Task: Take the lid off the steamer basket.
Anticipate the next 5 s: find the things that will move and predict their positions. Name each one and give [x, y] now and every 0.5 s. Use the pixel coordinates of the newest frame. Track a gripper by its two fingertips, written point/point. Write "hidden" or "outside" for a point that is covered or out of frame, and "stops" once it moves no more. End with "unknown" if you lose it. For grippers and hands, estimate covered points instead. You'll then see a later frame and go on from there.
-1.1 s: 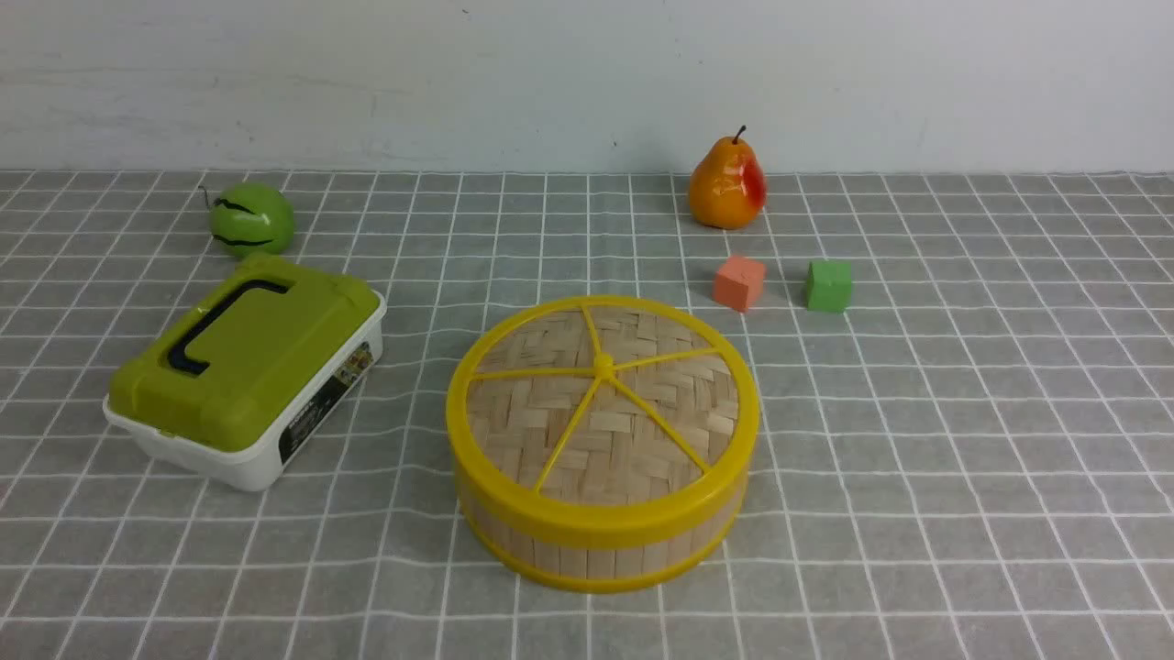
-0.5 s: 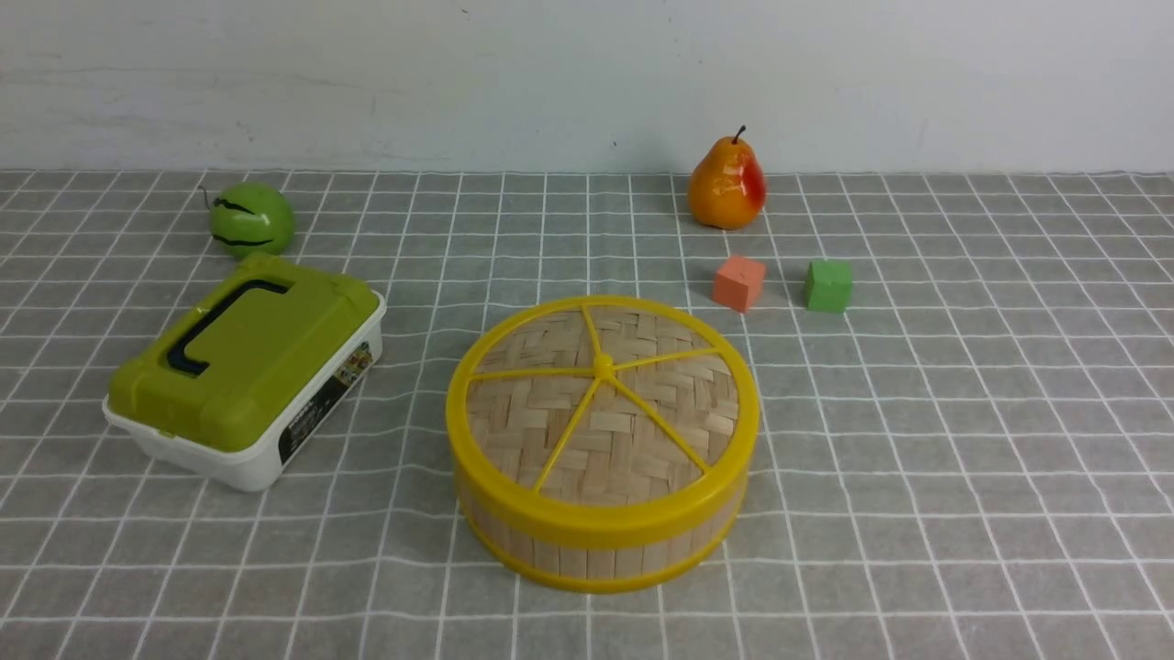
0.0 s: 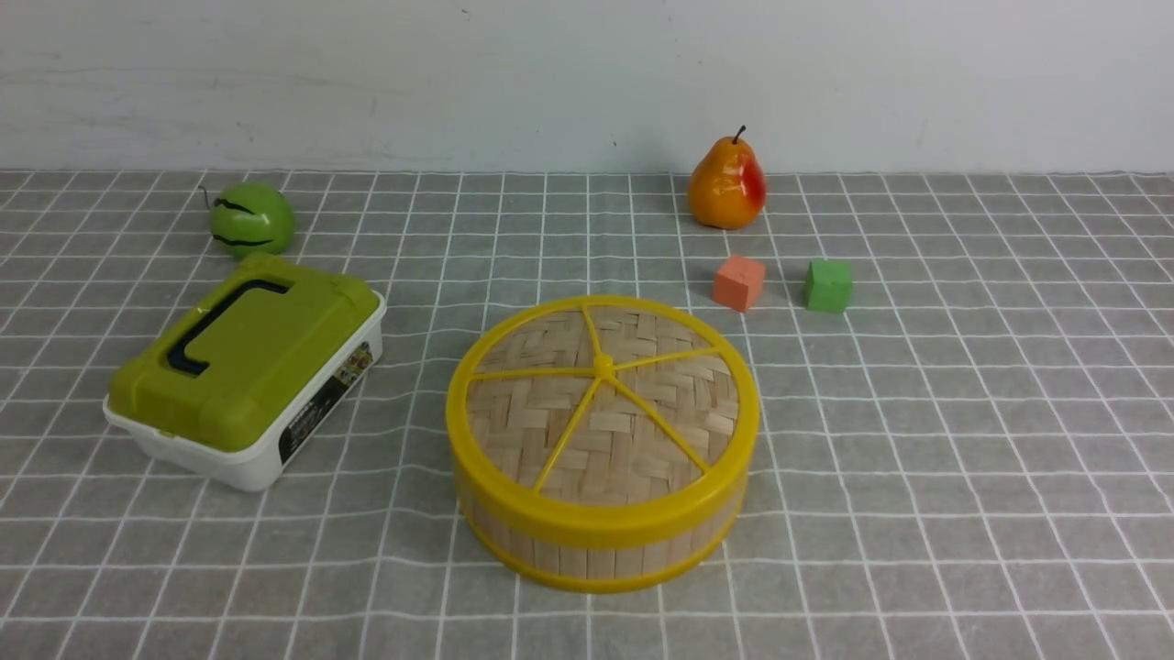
yellow-rimmed woven steamer lid: [602, 416] [602, 416] [602, 416] [602, 416] [602, 416] [602, 416] [602, 416] [602, 416] [602, 416] [621, 323] [776, 237]
robot's right gripper: outside outside outside outside outside outside [946, 338]/[949, 335] [629, 326]/[669, 299] [579, 387]/[630, 354] [599, 344]/[610, 337] [826, 109]/[841, 101]

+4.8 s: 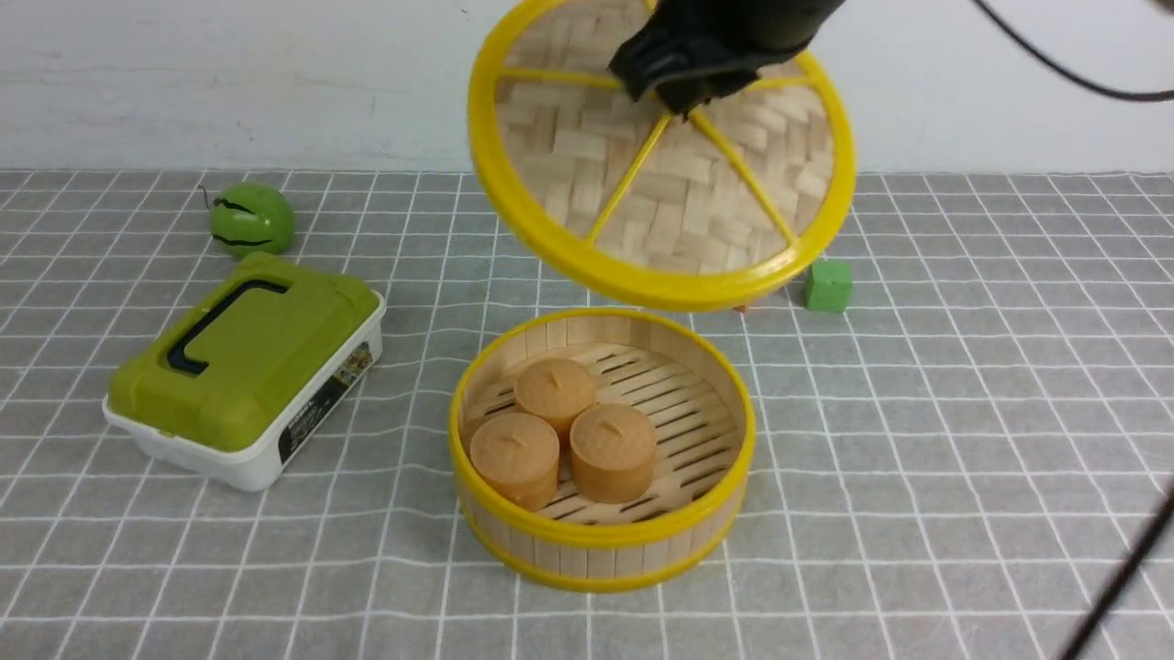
yellow-rimmed woven steamer lid: [660, 136] [1007, 438] [947, 496] [923, 519] stops
robot's right gripper: [678, 89]/[691, 81] [998, 378]/[1012, 372] [917, 477]/[938, 470] [1023, 348]/[1121, 320] outside outside outside outside stops

